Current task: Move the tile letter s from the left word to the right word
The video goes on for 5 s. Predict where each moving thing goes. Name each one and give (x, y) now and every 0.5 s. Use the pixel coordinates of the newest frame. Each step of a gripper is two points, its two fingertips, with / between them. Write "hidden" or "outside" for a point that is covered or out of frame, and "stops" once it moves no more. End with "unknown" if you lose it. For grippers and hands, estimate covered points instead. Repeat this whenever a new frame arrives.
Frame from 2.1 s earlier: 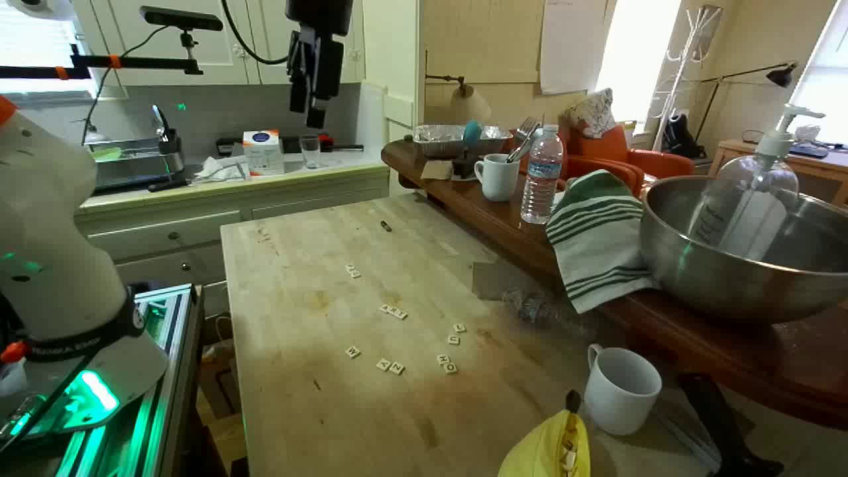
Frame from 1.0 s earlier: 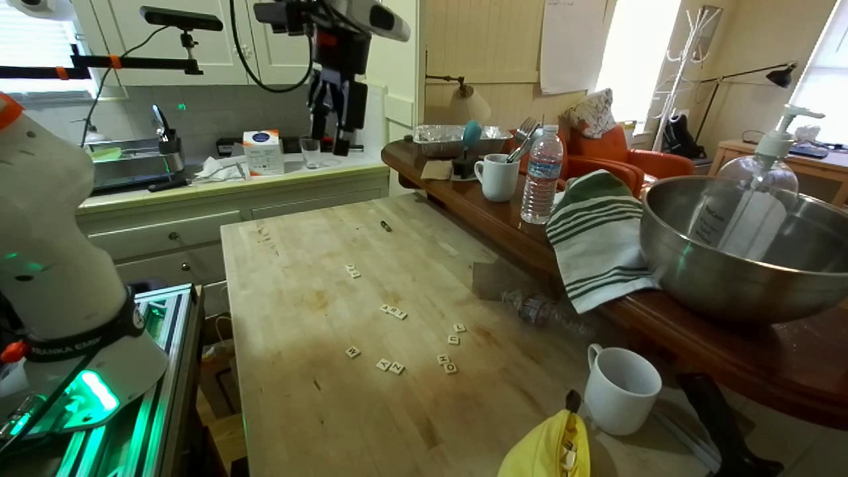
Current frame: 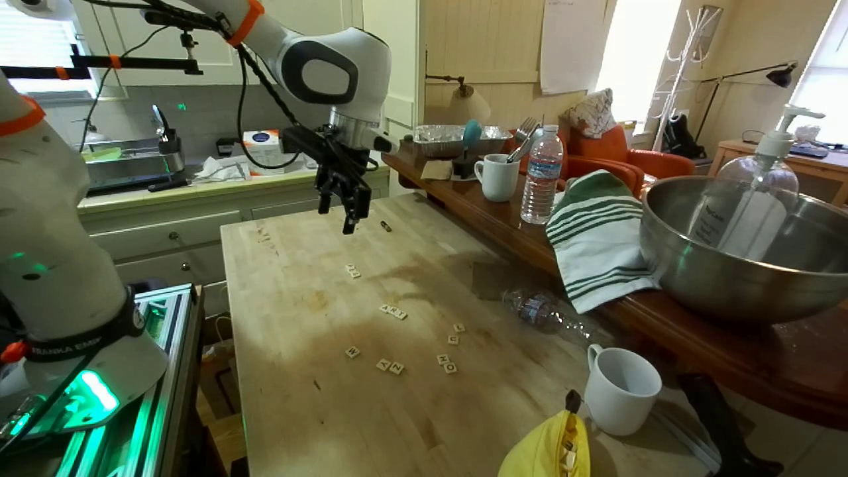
cream letter S tile: (355, 274) (355, 274) (355, 274) (355, 274) (355, 274) (355, 274) (357, 275) (371, 280) (390, 289) (404, 300) (412, 307)
gripper: (348, 233)/(325, 215) (348, 235)/(325, 217) (358, 256)/(335, 238) (362, 270)/(347, 259) (361, 272)/(359, 271) (358, 273)/(357, 272) (360, 274)/(359, 274) (372, 276)/(372, 276) (392, 288)/(392, 288) (408, 299)/(407, 299) (416, 306)/(416, 306)

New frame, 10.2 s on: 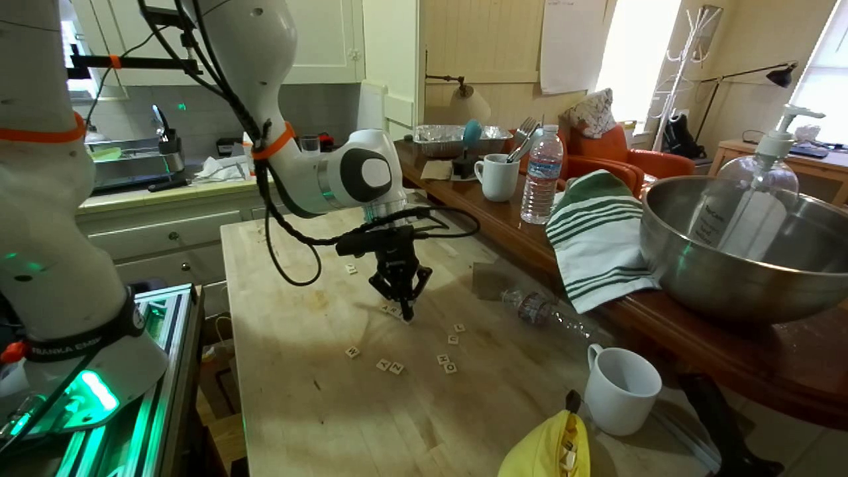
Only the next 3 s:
gripper: (410, 317)/(410, 317) (410, 317)/(410, 317) (410, 315)/(410, 315) (412, 309)/(411, 309) (407, 301)/(407, 301) (405, 294)/(400, 293) (407, 288)/(382, 282)

